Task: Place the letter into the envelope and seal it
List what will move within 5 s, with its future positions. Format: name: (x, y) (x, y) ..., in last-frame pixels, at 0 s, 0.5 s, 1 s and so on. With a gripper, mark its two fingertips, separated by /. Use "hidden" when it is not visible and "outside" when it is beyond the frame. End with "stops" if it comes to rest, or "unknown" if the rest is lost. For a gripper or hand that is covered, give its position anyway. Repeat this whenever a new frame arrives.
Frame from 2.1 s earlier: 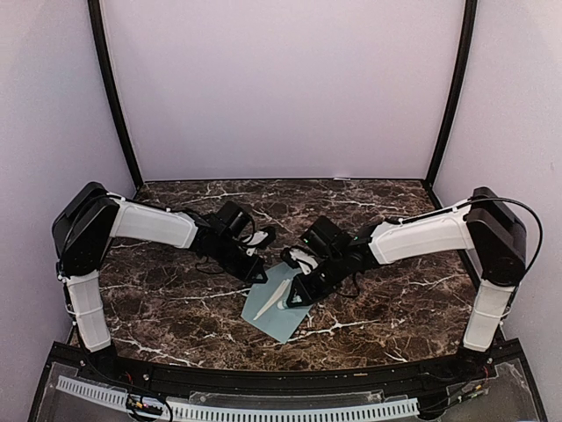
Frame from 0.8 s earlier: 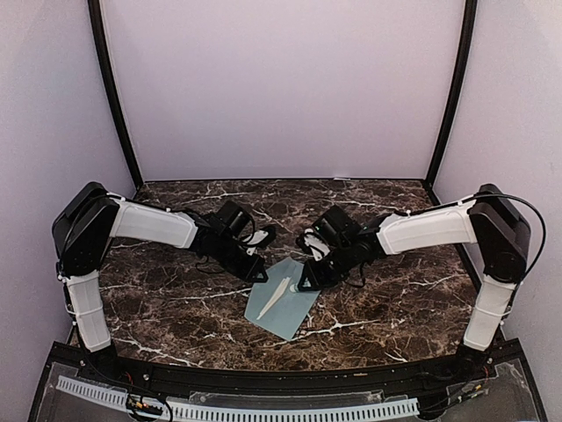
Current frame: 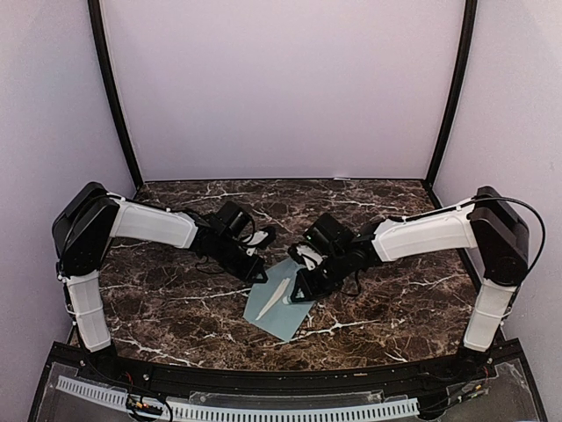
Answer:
green and white glue stick: (297, 296) (307, 281) (307, 277) (304, 278) (300, 282) (293, 297) (297, 293) (303, 285) (307, 279) (312, 262) (317, 245)
robot's right gripper: (295, 298)/(301, 297) (305, 283)/(312, 282) (303, 277)/(309, 276) (300, 279)/(307, 278) (297, 286)/(303, 285) (289, 302)/(295, 300) (292, 297)/(299, 296) (303, 283)/(310, 282) (299, 294)/(306, 292) (293, 305)/(299, 303) (298, 264)/(304, 263)

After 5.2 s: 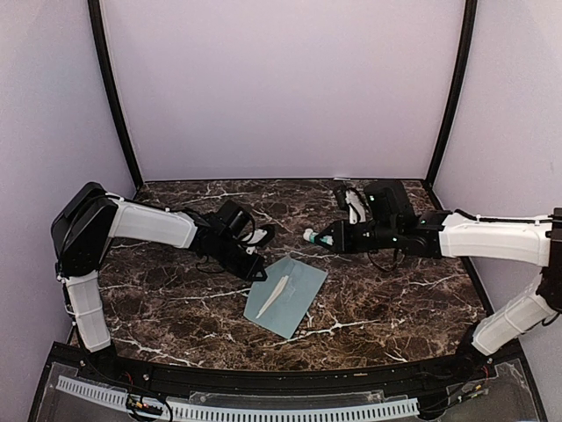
green and white glue stick: (320, 238) (311, 241) (303, 241) (299, 240) (299, 242) (299, 242) (292, 252) stops
robot's left gripper: (264, 278)/(265, 278) (264, 277)/(265, 278) (264, 277)/(265, 278) (264, 277)/(265, 278) (264, 278)/(265, 278) (264, 278)/(265, 278) (264, 278)/(265, 278) (263, 275)/(263, 276) (255, 275)/(256, 276) (251, 275)/(264, 276) (255, 272)/(268, 272)
robot's right gripper: (316, 240)/(321, 241) (310, 241)/(315, 241) (299, 239)/(304, 239) (295, 239)/(300, 239) (295, 242)/(300, 242) (294, 241)/(304, 241) (297, 243)/(311, 242) (304, 233)/(319, 232) (321, 249)/(336, 251) (306, 273)/(320, 277) (302, 287)/(316, 291)

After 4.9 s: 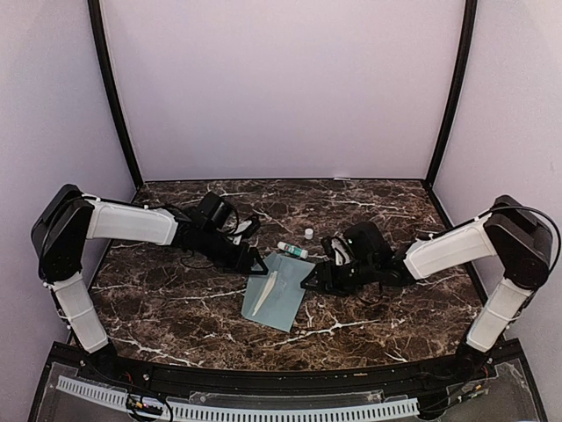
robot's left gripper: (253, 272)/(267, 272) (259, 271)/(271, 271) (268, 277)/(279, 277) (272, 284)/(282, 283) (271, 289)/(281, 289) (271, 290)/(279, 290) (271, 291)/(277, 291) (271, 291)/(276, 291) (268, 303)/(272, 304) (266, 310)/(269, 310) (266, 309)/(269, 310)
robot's right gripper: (302, 285)/(316, 289) (299, 290)/(312, 294) (298, 292)/(309, 295) (298, 292)/(309, 296) (298, 292)/(308, 296) (295, 280)/(301, 282) (284, 276)/(286, 276) (276, 286)/(277, 286) (277, 287)/(277, 288) (275, 290)/(276, 290) (272, 300)/(272, 300)

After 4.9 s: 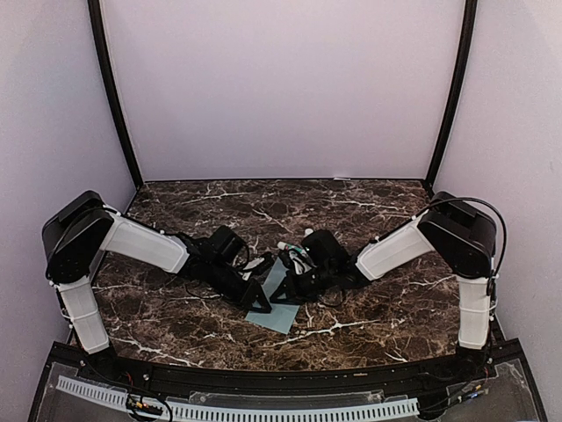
robot's right gripper: (272, 300)/(272, 301) (280, 288)/(280, 288) (282, 281)/(283, 281) (274, 296)/(274, 296) (279, 287)/(280, 287) (279, 279)/(280, 279) (269, 297)/(270, 297) (276, 299)/(276, 299) (282, 289)/(283, 289) (273, 303)/(273, 303) (278, 286)/(279, 286)

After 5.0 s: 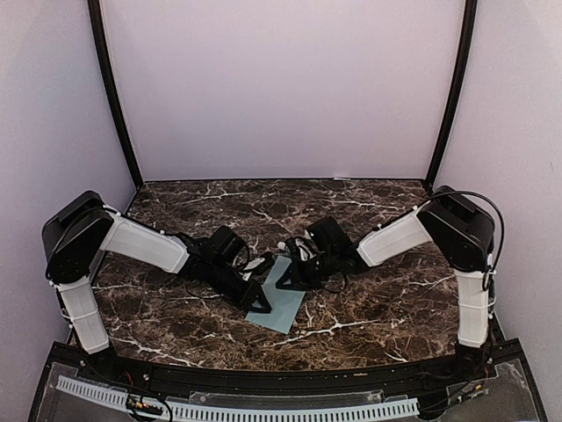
robot's left gripper: (265, 309)/(268, 310) (265, 309)/(268, 310) (265, 309)/(268, 310) (265, 309)/(268, 310) (265, 309)/(268, 310) (265, 309)/(268, 309) (265, 309)/(268, 309) (265, 308)/(268, 309) (264, 302)/(271, 304) (241, 221)/(255, 224) (188, 198)/(206, 197)
robot's right gripper: (279, 285)/(279, 285) (280, 278)/(280, 278) (270, 299)/(270, 299) (278, 288)/(278, 288) (284, 278)/(284, 279) (280, 286)/(281, 286) (272, 301)/(273, 301) (284, 281)/(284, 281) (285, 274)/(287, 275) (299, 232)/(314, 231) (296, 239)/(312, 233)

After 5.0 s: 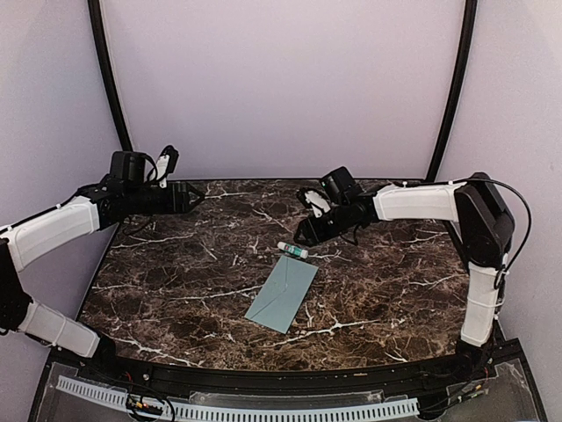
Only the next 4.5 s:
green and white glue stick: (293, 250) (293, 250) (292, 250) (292, 251) (290, 235) (286, 207) (300, 164) (300, 161) (299, 163) (296, 170)
robot's left gripper: (186, 198)/(204, 197) (187, 202)/(205, 200) (188, 202)/(206, 200) (190, 203)/(207, 201) (191, 203)/(208, 201) (221, 193)/(234, 190) (275, 165)/(280, 166) (297, 164)/(300, 167) stops
robot's right gripper: (296, 240)/(311, 235) (296, 252)/(309, 245) (295, 256)/(305, 250) (294, 258)/(301, 253) (293, 256)/(299, 253) (287, 215)/(292, 213) (299, 176)/(302, 175) (299, 179)/(301, 176) (298, 181)/(299, 178) (296, 185)/(297, 183)

